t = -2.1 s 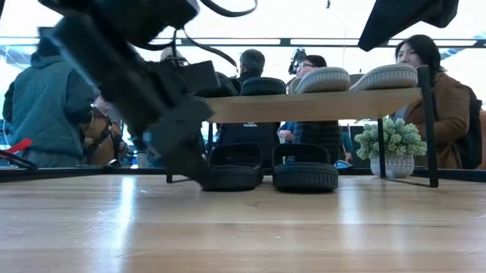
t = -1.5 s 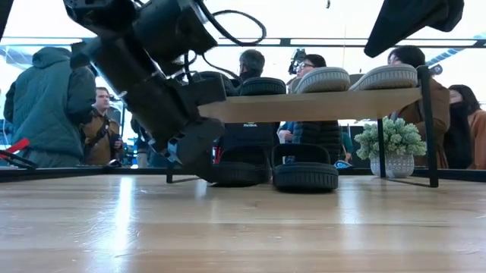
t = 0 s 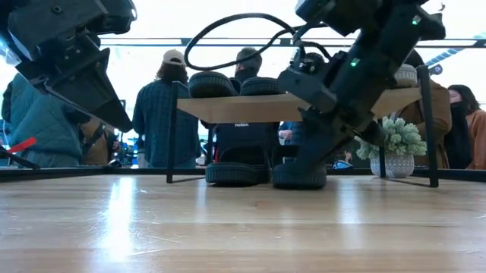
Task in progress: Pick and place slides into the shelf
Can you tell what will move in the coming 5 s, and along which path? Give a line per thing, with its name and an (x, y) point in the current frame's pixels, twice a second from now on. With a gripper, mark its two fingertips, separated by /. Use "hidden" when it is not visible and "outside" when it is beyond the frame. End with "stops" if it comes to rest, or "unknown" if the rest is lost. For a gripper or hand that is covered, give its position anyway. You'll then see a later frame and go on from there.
robot's left gripper: (124, 131)/(124, 131) (127, 131)/(127, 131) (154, 155)/(154, 155) (215, 158)/(215, 158) (223, 162)/(223, 162) (224, 160)/(224, 160) (223, 162)/(223, 162) (231, 170)/(232, 170) (214, 153)/(214, 153) (189, 115)/(189, 115) (181, 117)/(181, 117)
robot's right gripper: (297, 170)/(297, 170) (288, 165)/(288, 165) (315, 111)/(315, 111) (362, 90)/(362, 90) (365, 93)/(365, 93) (363, 95)/(363, 95) (366, 97)/(366, 97) (369, 103)/(369, 103) (356, 117)/(356, 117) (304, 169)/(304, 169) (294, 186)/(294, 186)

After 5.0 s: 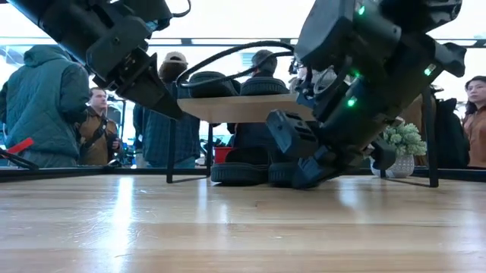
robot's left gripper: (181, 117)/(181, 117) (184, 118)/(184, 118) outside outside outside (140, 10)/(140, 10) (116, 15)/(116, 15) (118, 36)/(118, 36) (121, 68)/(121, 68) (121, 71)/(121, 71) (123, 73)/(123, 73)
robot's right gripper: (294, 186)/(294, 186) (297, 159)/(297, 159) outside outside outside outside (390, 5)/(390, 5) outside (412, 7)/(412, 7) (411, 24)/(411, 24) (413, 26)/(413, 26)

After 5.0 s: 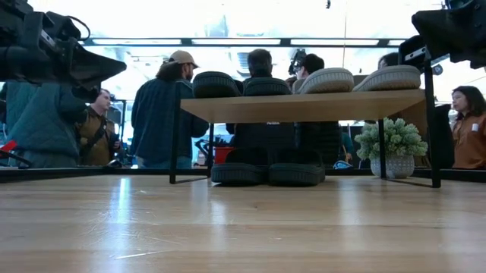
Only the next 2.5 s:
robot's right gripper: (413, 26)/(413, 26) (400, 36)/(400, 36) (396, 36)/(396, 36) (397, 26)/(397, 26) stops

